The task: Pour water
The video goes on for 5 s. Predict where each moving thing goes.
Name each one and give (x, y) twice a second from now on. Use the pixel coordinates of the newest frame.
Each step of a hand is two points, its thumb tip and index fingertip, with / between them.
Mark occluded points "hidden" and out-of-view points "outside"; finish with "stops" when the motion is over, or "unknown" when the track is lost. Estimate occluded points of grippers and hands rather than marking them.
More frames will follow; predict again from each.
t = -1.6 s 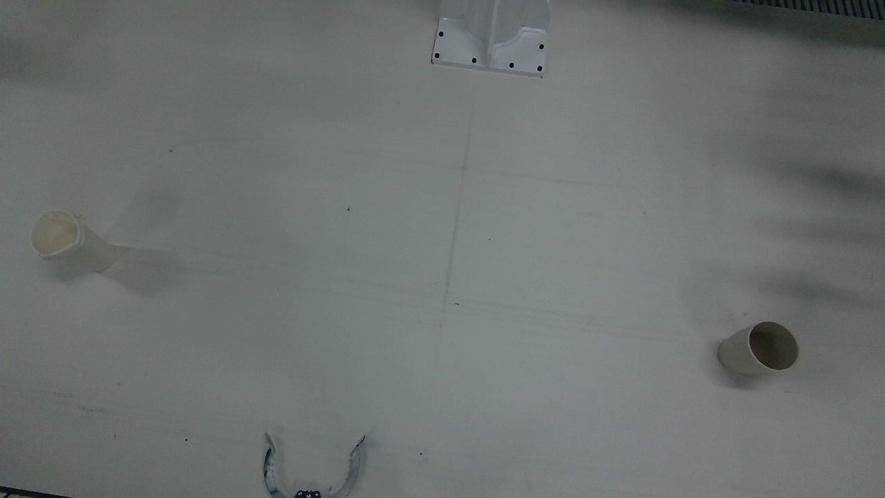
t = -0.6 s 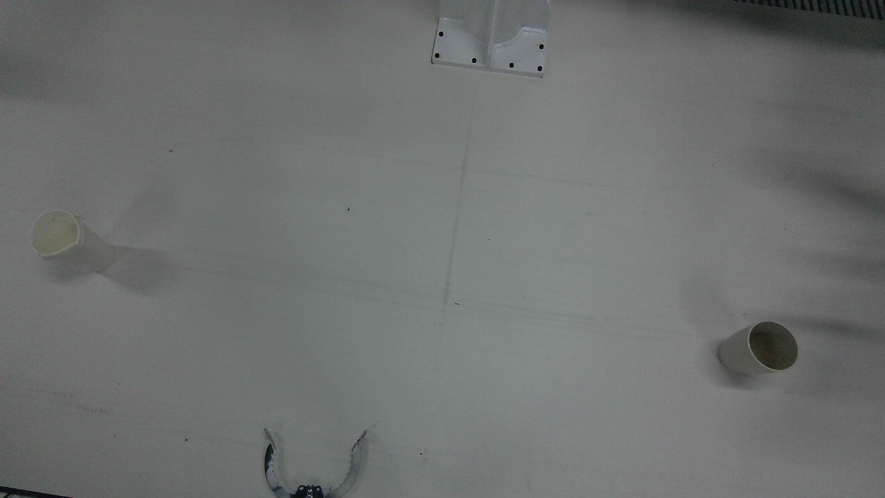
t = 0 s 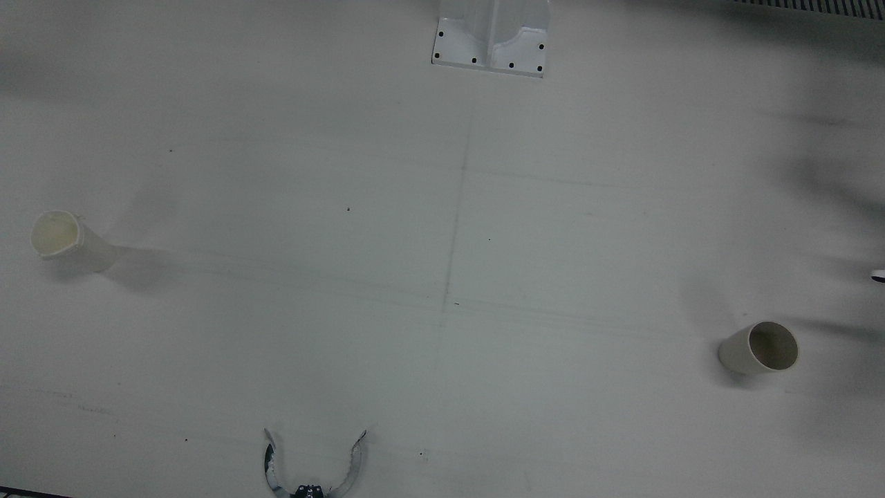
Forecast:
beige cup: (758, 349) (758, 349) (758, 349) (758, 349) (758, 349) (758, 349) (757, 349) (757, 349) (756, 348) (750, 344) (737, 333)
right robot hand: (871, 275)/(884, 387) (832, 288)/(854, 399) (794, 300)/(823, 410) (760, 310)/(795, 419) (750, 312)/(778, 417) (741, 313)/(764, 416) (736, 315)/(755, 416) (732, 316)/(746, 415) (729, 316)/(742, 414) (721, 313)/(731, 409) (701, 304)/(705, 398)

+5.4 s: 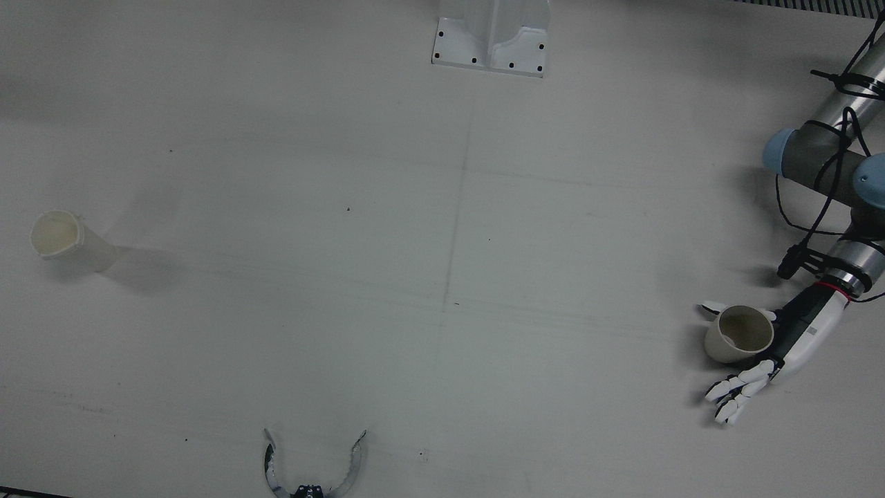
beige cup: (738, 333) (740, 335) (745, 332) (756, 329) (768, 326) (781, 323) (795, 312) (809, 299) (821, 291) (828, 290) (836, 288)
right robot hand: (702, 304)/(705, 398) (704, 304)/(706, 393) (708, 303)/(715, 353) (717, 307)/(726, 346) (728, 311)/(738, 343) (738, 315)/(749, 341) (749, 307)/(762, 331) (761, 297)/(776, 320) (771, 291)/(786, 313) (778, 290)/(794, 312) (786, 288)/(802, 310)

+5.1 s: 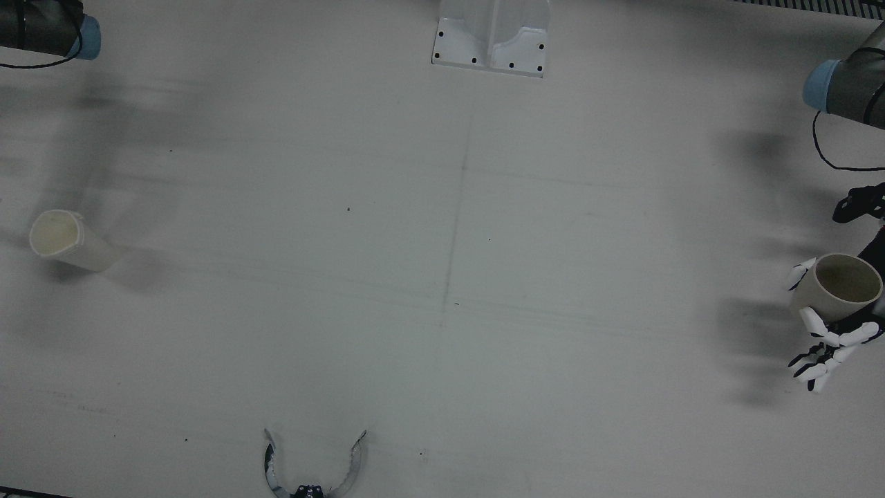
beige cup: (837, 288) (838, 287) (840, 285) (841, 285) (839, 285) (836, 284) (821, 280) (712, 246) (602, 212) (498, 179) (478, 170)
stacked white paper cups: (72, 241) (72, 241) (72, 241) (76, 240) (74, 235) (70, 228) (64, 223) (48, 229) (32, 235) (23, 238) (133, 195)
left robot hand: outside outside (105, 208)/(1, 288) (122, 212)/(21, 294) (120, 216)/(44, 284) (106, 219)/(64, 265) (93, 222)/(79, 250) (82, 228)/(59, 258) (71, 234)/(39, 266) (66, 237)/(28, 271) (157, 190)/(153, 226)
right robot hand: (787, 288)/(803, 310) (789, 287)/(805, 309) (790, 287)/(807, 308) (792, 286)/(809, 307) (791, 286)/(807, 307) (789, 285)/(803, 306) (775, 280)/(788, 301) (674, 246)/(678, 264) (572, 213)/(569, 226) (476, 181)/(465, 190) (457, 171)/(446, 180)

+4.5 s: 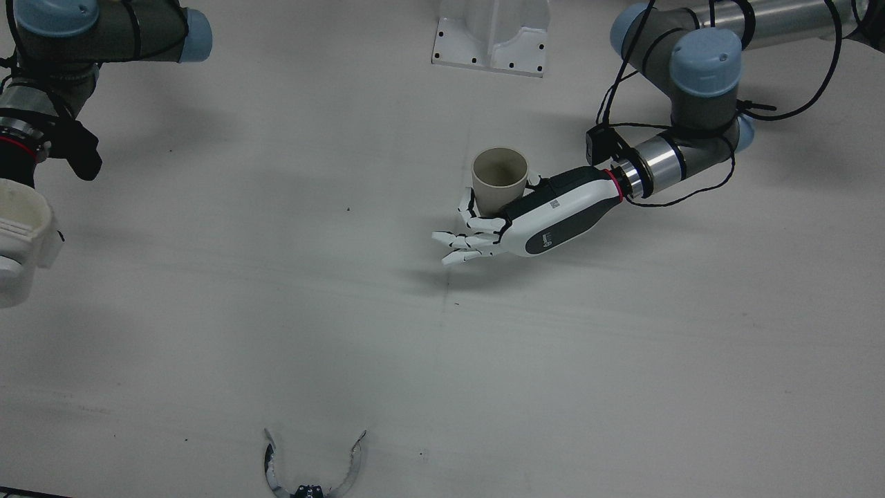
beige cup: (499, 180) (479, 170) (459, 161) (444, 154) (446, 157) (480, 178) (538, 202) (596, 225) (644, 244) (657, 248) (668, 262)
stacked white paper cups: (17, 241) (127, 198) (237, 155) (315, 115) (311, 103) (212, 161) (192, 180) (171, 200) (156, 216) (159, 221) (166, 239)
left robot hand: (61, 239)/(21, 274) (151, 193)/(146, 228) (241, 146)/(271, 183) (307, 105)/(360, 143) (311, 101)/(355, 136) (251, 174)/(246, 198) (229, 192)/(222, 217) (206, 210)/(198, 236) (193, 218)/(177, 254) (206, 193)/(164, 267) (176, 164)/(109, 244)
right robot hand: (477, 181)/(466, 191) (458, 172)/(447, 181) (439, 162)/(429, 171) (425, 155)/(415, 164) (427, 157)/(416, 167) (460, 178)/(449, 191) (515, 202)/(506, 216) (570, 225)/(562, 241) (616, 244)/(609, 261) (631, 248)/(623, 264) (642, 260)/(634, 278)

